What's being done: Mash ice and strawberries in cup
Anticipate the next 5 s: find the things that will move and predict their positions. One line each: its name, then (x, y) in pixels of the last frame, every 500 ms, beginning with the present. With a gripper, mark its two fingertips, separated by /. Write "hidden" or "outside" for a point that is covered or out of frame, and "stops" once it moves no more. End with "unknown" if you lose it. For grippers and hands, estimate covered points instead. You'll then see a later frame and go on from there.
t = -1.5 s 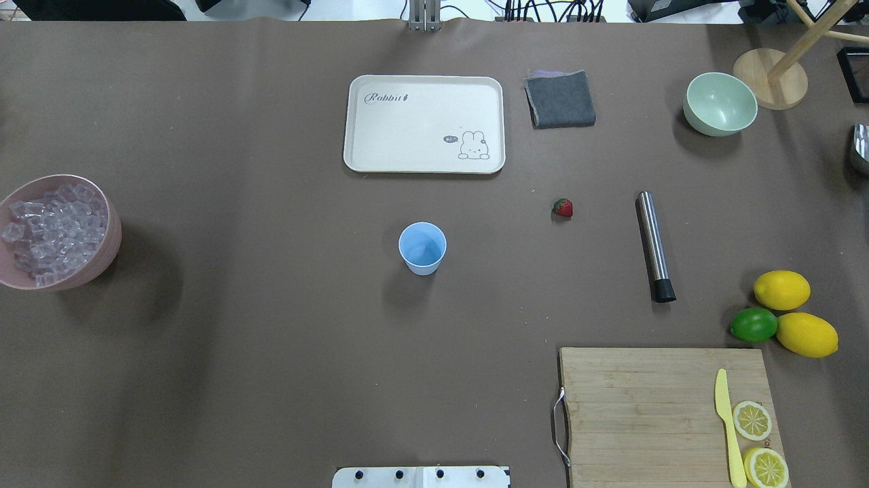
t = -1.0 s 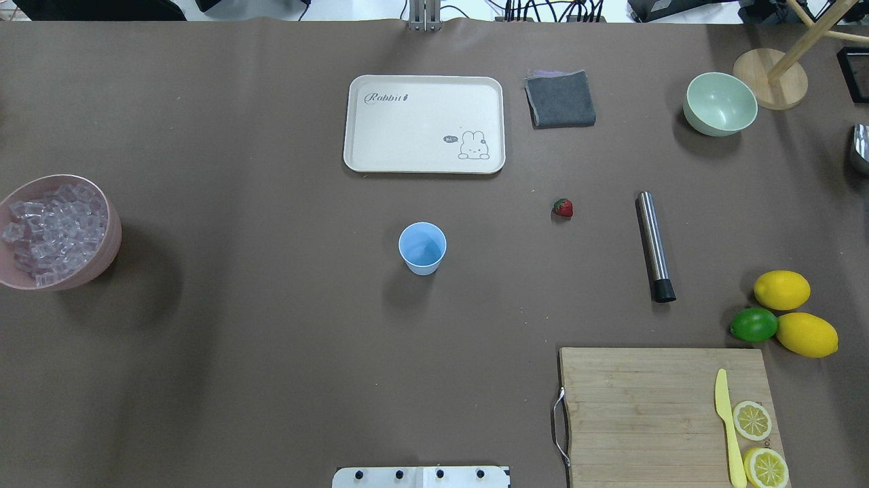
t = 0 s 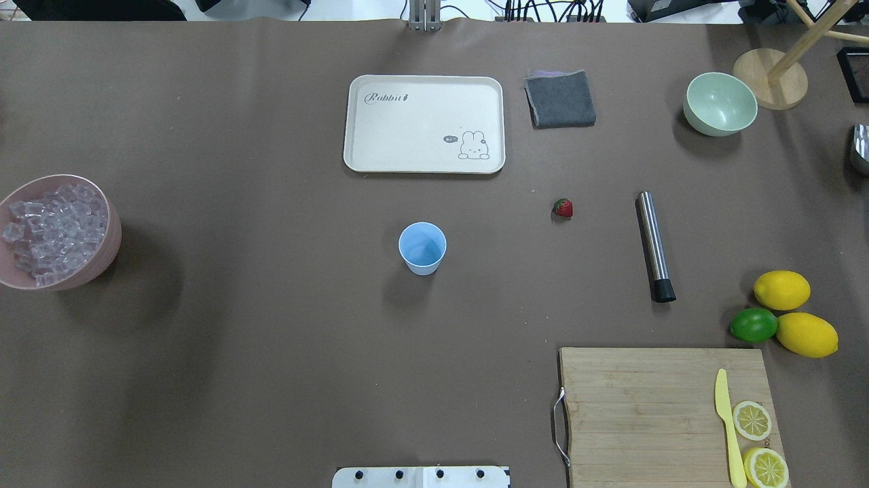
robot's left gripper: outside outside outside outside outside outside/(10, 192) (12, 216)/(60, 230) (17, 232)/(63, 245) (32, 237)/(70, 248) (28, 241)/(65, 252) (37, 244)/(61, 252)
robot's right gripper: outside outside outside outside (852, 156)/outside (784, 158)/(839, 163) (774, 160)/(829, 165) stops

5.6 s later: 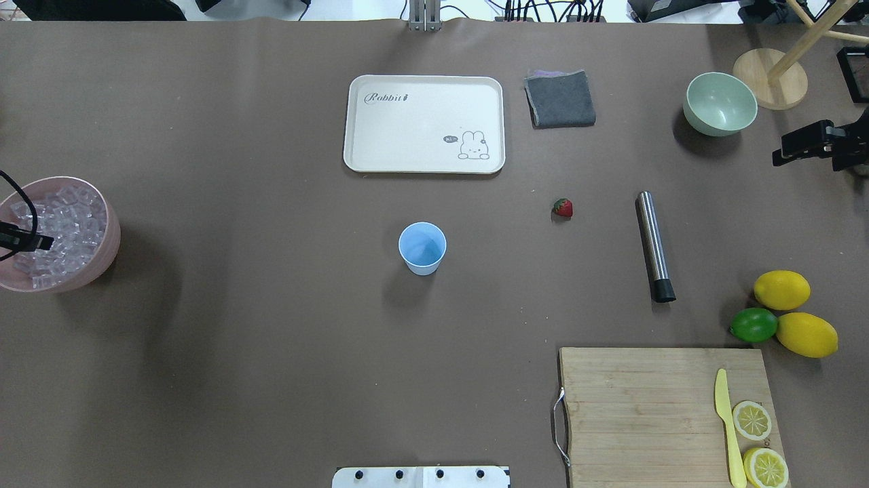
clear ice cube: (48, 247) (123, 223) (198, 199) (278, 199) (364, 222) (428, 250) (430, 253) (428, 248) (423, 253) stops
robot's left gripper: (39, 240)/(50, 244) (69, 205)/(80, 208) (167, 173)/(178, 173) (292, 190)/(303, 189) (386, 221)/(398, 220) (419, 240)/(431, 239) (420, 242)/(433, 241) (418, 236)/(430, 235) (413, 232)/(440, 229) (384, 238)/(434, 237) (307, 230)/(359, 242)

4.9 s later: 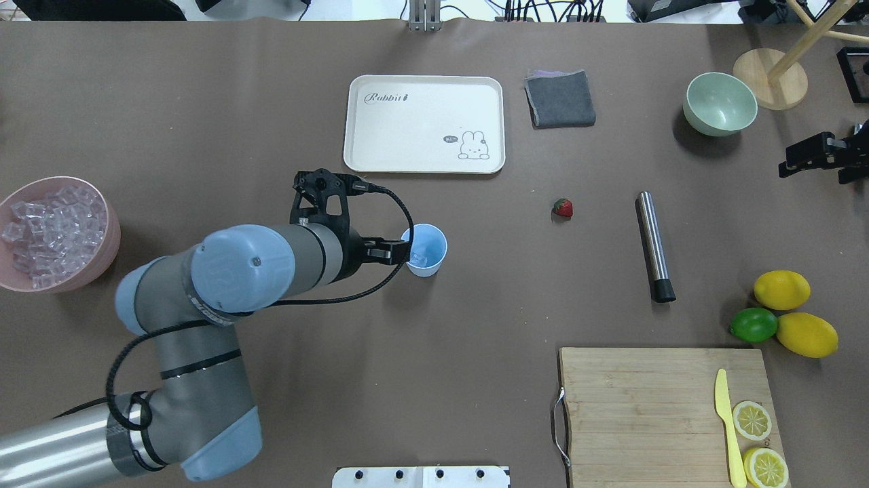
robot's left gripper: (330, 236)/(382, 245) (220, 210)/(271, 231) (104, 179)/(149, 209) (48, 186)/(88, 215) (3, 216)/(43, 242) outside/(35, 254) (11, 248)/(54, 265) (23, 257)/(64, 275) (29, 264)/(67, 281) (31, 265)/(67, 283) (42, 268)/(65, 279)

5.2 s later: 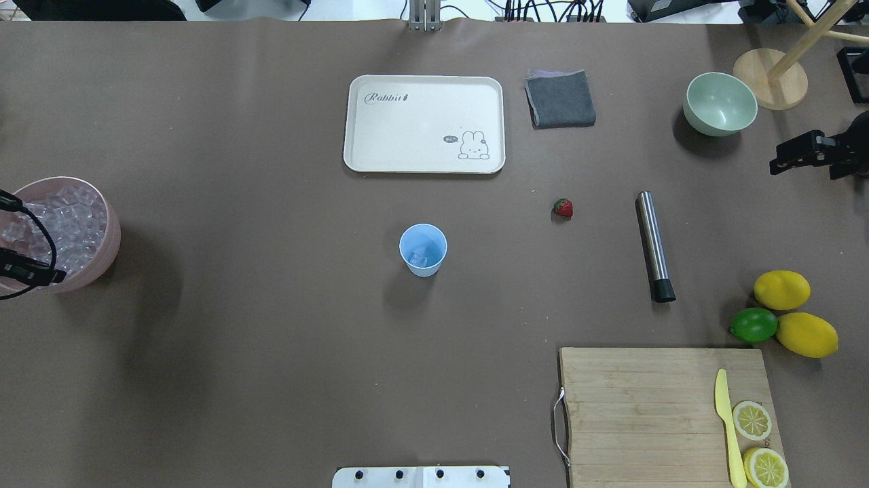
robot's left gripper: (46, 270)/(63, 278) (52, 271)/(54, 272) (54, 267)/(55, 268) (42, 261)/(65, 272) (33, 264)/(61, 278) (26, 268)/(53, 281) (23, 272)/(46, 283) (27, 272)/(49, 283) (28, 272)/(50, 282) (34, 276)/(53, 285) (40, 277)/(51, 283)

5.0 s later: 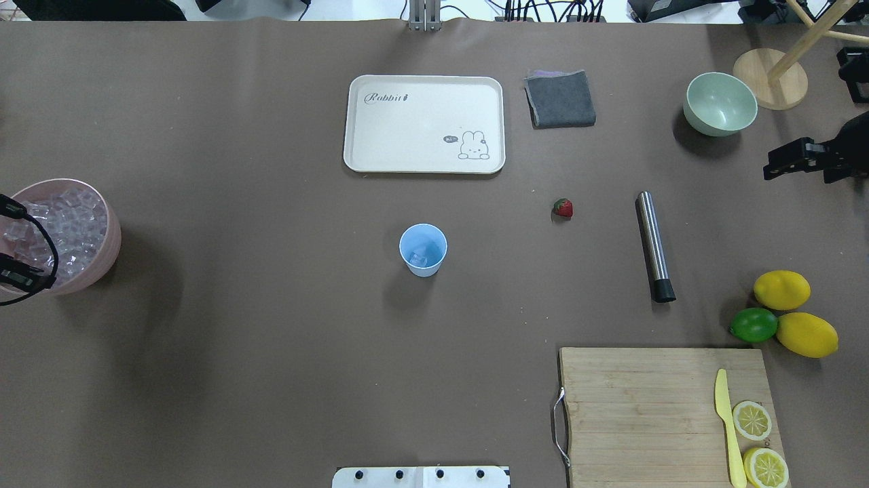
clear ice cube: (42, 283) (45, 270) (53, 218) (144, 176) (263, 195) (365, 213) (410, 221) (433, 239) (435, 252) (429, 251) (425, 251)
robot's left gripper: (41, 277)/(51, 282) (42, 269)/(53, 274) (50, 207)/(61, 213) (140, 165)/(152, 169) (281, 188)/(293, 190) (368, 209)/(381, 209) (404, 217)/(417, 217) (417, 236)/(430, 237) (421, 240)/(434, 241) (418, 223)/(431, 224) (415, 221)/(434, 222)

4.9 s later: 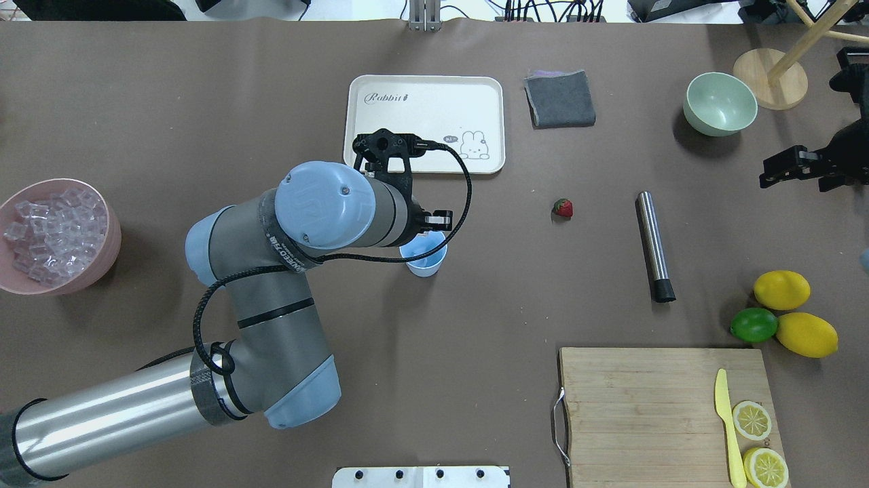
robot's left gripper: (418, 222)/(431, 222) (396, 221)/(449, 224) (345, 209)/(398, 222) (229, 171)/(278, 196) (101, 140)/(146, 171) (30, 164)/(72, 196) (34, 178)/(70, 203) (42, 184)/(77, 207) (57, 198)/(91, 220) (52, 209)/(86, 230) (57, 209)/(89, 228)

